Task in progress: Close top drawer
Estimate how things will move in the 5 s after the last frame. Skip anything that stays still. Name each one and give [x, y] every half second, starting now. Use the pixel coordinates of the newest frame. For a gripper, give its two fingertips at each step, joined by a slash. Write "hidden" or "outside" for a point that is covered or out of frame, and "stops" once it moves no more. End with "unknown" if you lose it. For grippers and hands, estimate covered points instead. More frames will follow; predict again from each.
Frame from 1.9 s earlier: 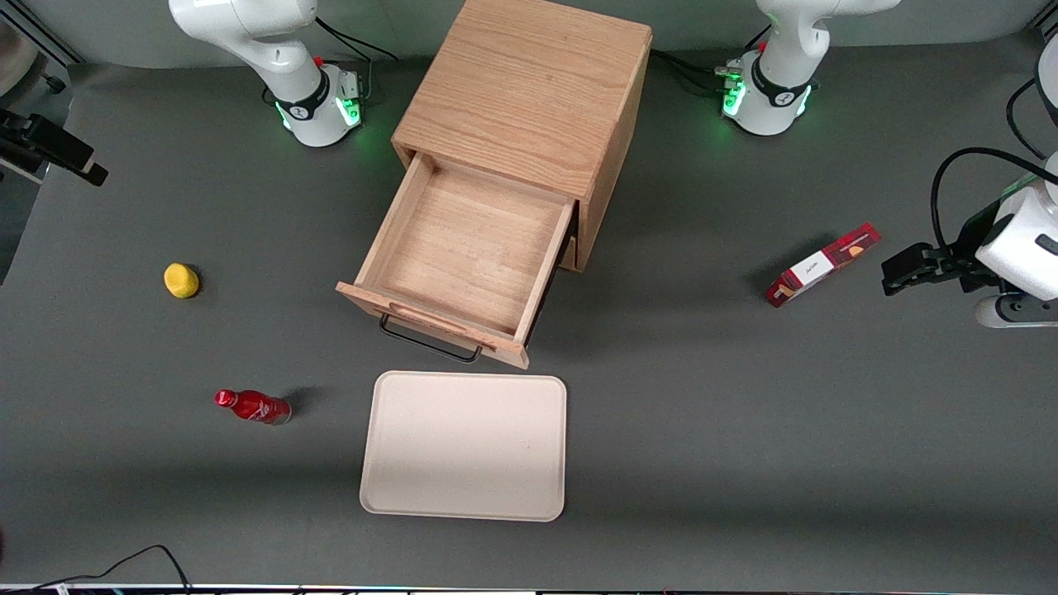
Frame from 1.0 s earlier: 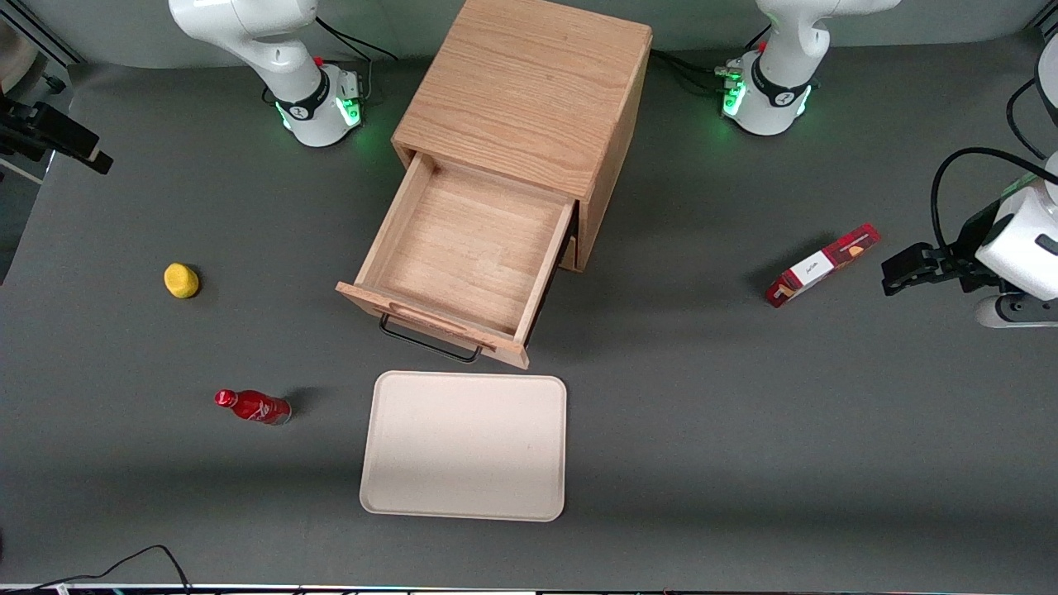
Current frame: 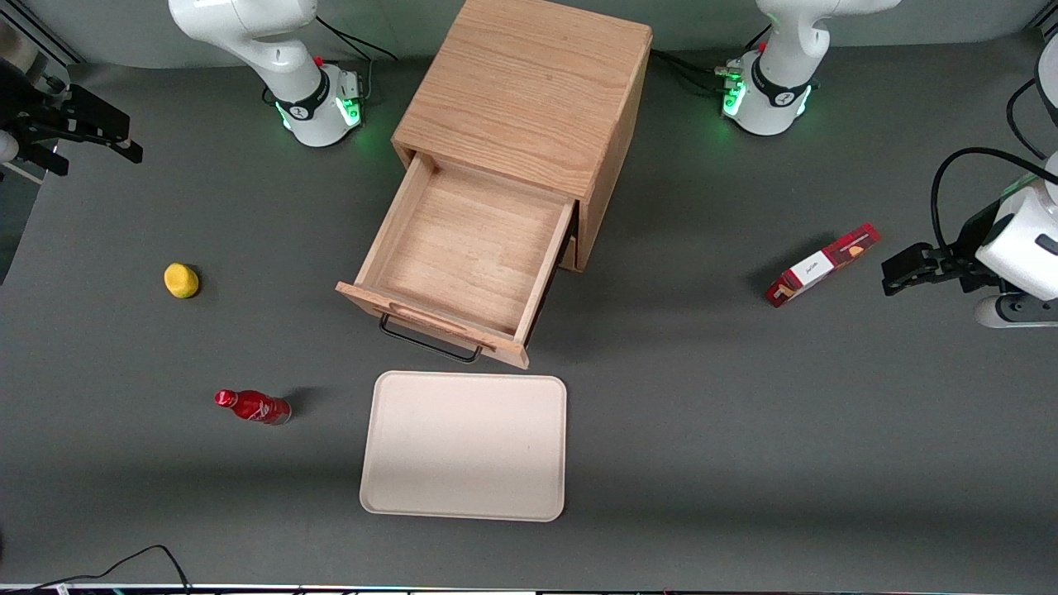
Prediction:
wooden top drawer: [463, 258] [463, 258] [463, 258] [463, 258] [463, 258] [463, 258] [463, 258] [463, 256] [464, 254] [467, 249] [473, 235]
left gripper: [141, 152]/[137, 162] [264, 212]/[264, 225] [302, 238]/[304, 255] [336, 262]/[341, 283] [355, 290]/[364, 312] [367, 310]/[379, 331] [383, 321]/[395, 341] [393, 318]/[403, 336] [401, 314]/[410, 329] [411, 306]/[419, 319] [425, 291]/[432, 304]

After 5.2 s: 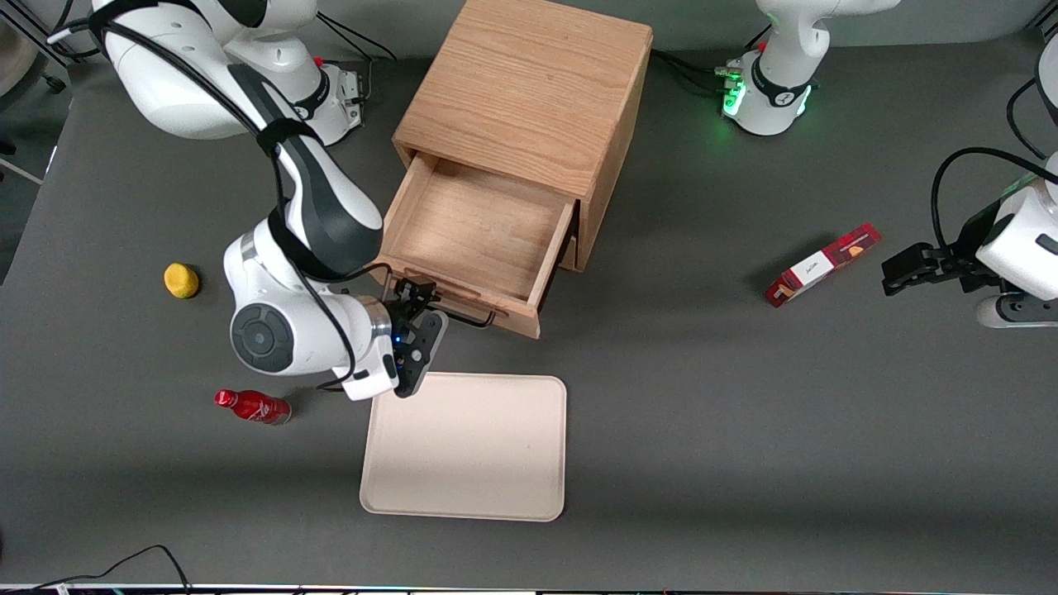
wooden top drawer: [474, 231] [484, 209] [488, 199] [494, 185] [502, 167] [508, 154] stops
left gripper: [430, 286]/[436, 299] [439, 253]/[446, 267] [449, 242]/[456, 255] [464, 227]/[471, 240] [480, 207]/[487, 220] [489, 189]/[496, 202] [496, 174]/[503, 187] [489, 175]/[496, 188] [469, 152]/[476, 165] [346, 103]/[318, 132] [213, 121]/[159, 158]

